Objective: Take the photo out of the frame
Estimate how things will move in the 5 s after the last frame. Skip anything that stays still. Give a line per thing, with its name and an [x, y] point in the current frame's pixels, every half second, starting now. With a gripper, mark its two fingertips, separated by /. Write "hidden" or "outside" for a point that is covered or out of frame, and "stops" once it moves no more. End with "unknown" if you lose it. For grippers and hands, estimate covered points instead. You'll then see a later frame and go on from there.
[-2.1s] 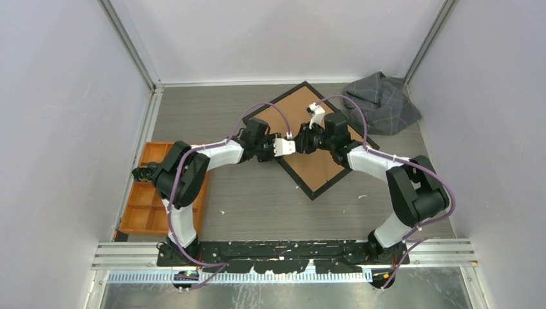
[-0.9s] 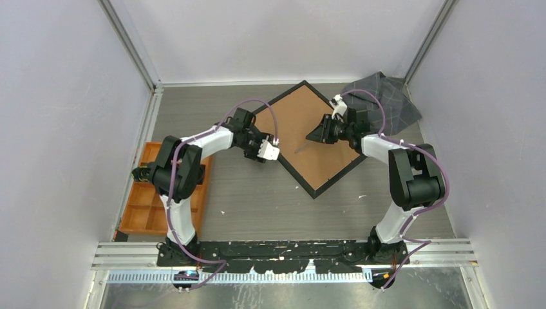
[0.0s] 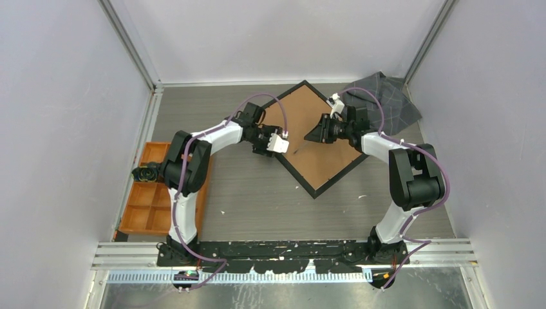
orange-handled screwdriver: [305, 143] [305, 143] [305, 143] [302, 143] [299, 143] [296, 144] [294, 146] hidden hidden hidden hidden
robot's left gripper: [276, 138]/[271, 152] [276, 135]/[270, 151] [276, 142]/[270, 152] [274, 147]/[271, 152] [274, 155]/[272, 160] stops
robot's right gripper: [306, 138]/[308, 138] [305, 137]/[308, 137] [305, 138]/[308, 138] [301, 137]/[303, 136] [298, 138]/[300, 137] [288, 146]/[290, 145] [291, 145]/[293, 143] [290, 147]/[292, 146] [288, 149]/[290, 147] [284, 146]/[287, 145] [285, 145]/[287, 143]

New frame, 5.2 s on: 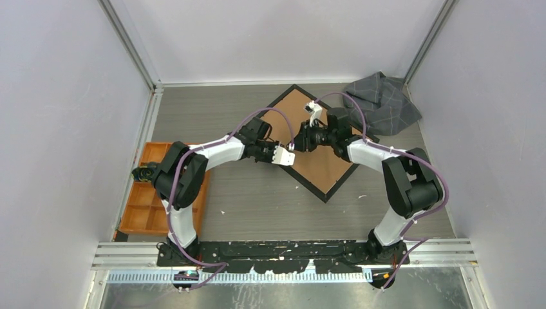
black picture frame with brown backing: [311, 143] [311, 143] [311, 143] [311, 143] [311, 143] [311, 143] [311, 143] [311, 142] [313, 146] [316, 152] [315, 156]
orange-handled screwdriver: hidden hidden hidden hidden hidden hidden hidden [305, 139] [309, 135] [314, 130] [306, 132]
robot's left gripper: [274, 154]/[273, 159] [274, 154]/[273, 159] [274, 154]/[273, 159] [274, 154]/[273, 159] [274, 154]/[273, 159] [274, 154]/[273, 159] [274, 154]/[273, 159] [275, 153]/[274, 158] [277, 156]/[276, 160] [286, 164]/[285, 168] [270, 148]/[270, 157]
robot's right gripper: [288, 146]/[290, 145] [295, 142]/[298, 141] [291, 144]/[294, 143] [291, 145]/[293, 144] [291, 146]/[293, 145] [291, 146]/[293, 145] [292, 145]/[294, 144] [292, 145]/[293, 144] [312, 136]/[314, 135] [315, 127]/[318, 126] [313, 127]/[316, 127]

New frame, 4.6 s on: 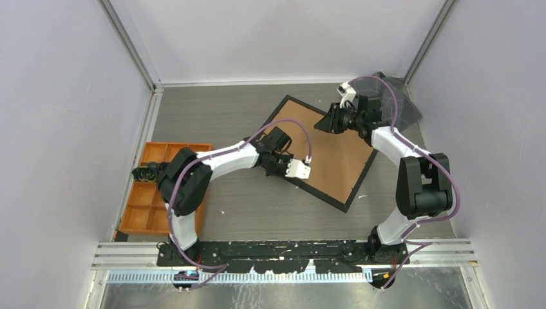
orange-handled screwdriver: [315, 128] [301, 133] [289, 138] hidden hidden hidden hidden hidden hidden hidden hidden
robot's left gripper: [284, 170]/[283, 175] [264, 145]/[265, 159] [257, 148]/[256, 171] [252, 144]/[254, 166] [254, 148]/[255, 168] [255, 149]/[256, 169] [256, 151]/[257, 169] [256, 152]/[257, 169] [255, 154]/[257, 169] [255, 155]/[256, 168] [250, 155]/[252, 167]
robot's right gripper: [315, 126]/[318, 126] [306, 131]/[309, 130] [285, 133]/[288, 132] [275, 137]/[276, 136] [275, 144]/[276, 144] [274, 146]/[276, 145] [275, 148]/[276, 147] [275, 148]/[276, 148] [274, 149]/[276, 150] [274, 151]/[275, 151] [270, 150]/[271, 150]

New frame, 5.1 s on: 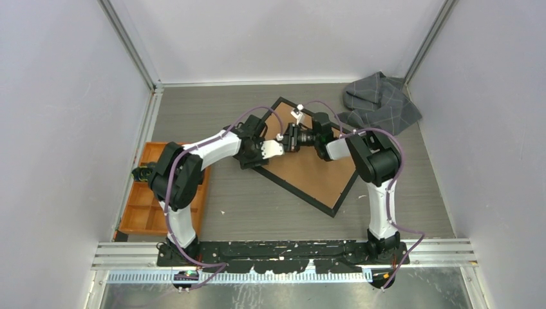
orange-handled screwdriver: hidden hidden hidden hidden hidden hidden [285, 146] [285, 141] [283, 135] [282, 133] hidden
robot's left gripper: [248, 155]/[250, 167] [243, 156]/[245, 166] [241, 157]/[243, 167] [241, 159]/[243, 169] [242, 160]/[244, 169] [247, 155]/[250, 168] [250, 137]/[256, 160] [252, 132]/[258, 154] [250, 116]/[262, 135] [268, 136]/[278, 148] [276, 134]/[283, 141]
robot's right gripper: [269, 149]/[270, 150] [267, 149]/[267, 151] [264, 150]/[265, 152] [263, 150]/[263, 153] [264, 149]/[265, 153] [272, 146]/[272, 151] [282, 140]/[281, 146] [289, 137]/[294, 142] [306, 132]/[319, 132] [329, 111]/[352, 109] [331, 118]/[352, 117]

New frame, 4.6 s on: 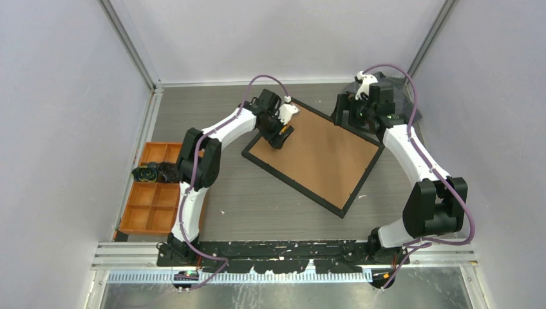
orange-handled screwdriver: [282, 133] hidden [284, 136] [285, 127] hidden hidden hidden hidden [303, 137] [293, 144] [291, 143]
robot's left gripper: [271, 135]/[281, 147] [277, 136]/[282, 141] [279, 139]/[279, 139] [278, 128]/[278, 129] [283, 141]/[283, 142] [282, 139]/[283, 140] [286, 143]/[286, 143] [285, 141]/[287, 145] [266, 119]/[277, 142] [268, 132]/[275, 155] [254, 136]/[258, 157]
robot's right gripper: [332, 118]/[354, 116] [330, 118]/[351, 117] [324, 120]/[343, 121] [307, 127]/[317, 137] [298, 125]/[304, 137] [293, 130]/[299, 142] [290, 135]/[294, 143] [292, 139]/[294, 142] [303, 135]/[304, 137] [296, 141]/[297, 141] [293, 141]/[294, 139]

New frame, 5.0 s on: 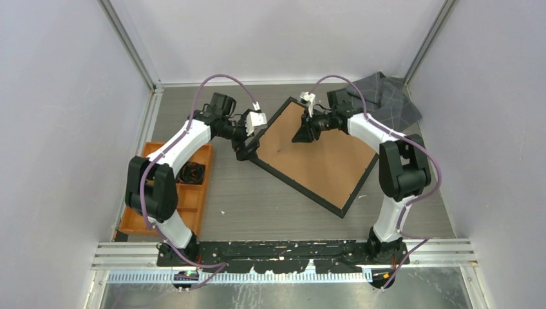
black picture frame with brown backing: [315, 155] [315, 155] [314, 156] [314, 156] [314, 156] [314, 156] [318, 158] [324, 161] stops
orange-handled screwdriver: [291, 143] [285, 154] [282, 152] [282, 146] [280, 149] [280, 149] [284, 153] [289, 158] stops
robot's left gripper: [254, 136]/[258, 157] [251, 142]/[256, 165] [254, 143]/[258, 166] [248, 137]/[251, 159] [247, 143]/[247, 164] [247, 144]/[248, 162] [255, 149]/[256, 167] [257, 153]/[259, 170] stops
robot's right gripper: [292, 141]/[293, 138] [285, 152]/[286, 150] [282, 151]/[282, 148] [283, 142]/[284, 140] [281, 145]/[282, 143] [281, 146]/[282, 144] [285, 149]/[286, 147] [293, 156]/[294, 154] [291, 155]/[292, 152] [293, 159]/[293, 156] [290, 159]/[290, 156]

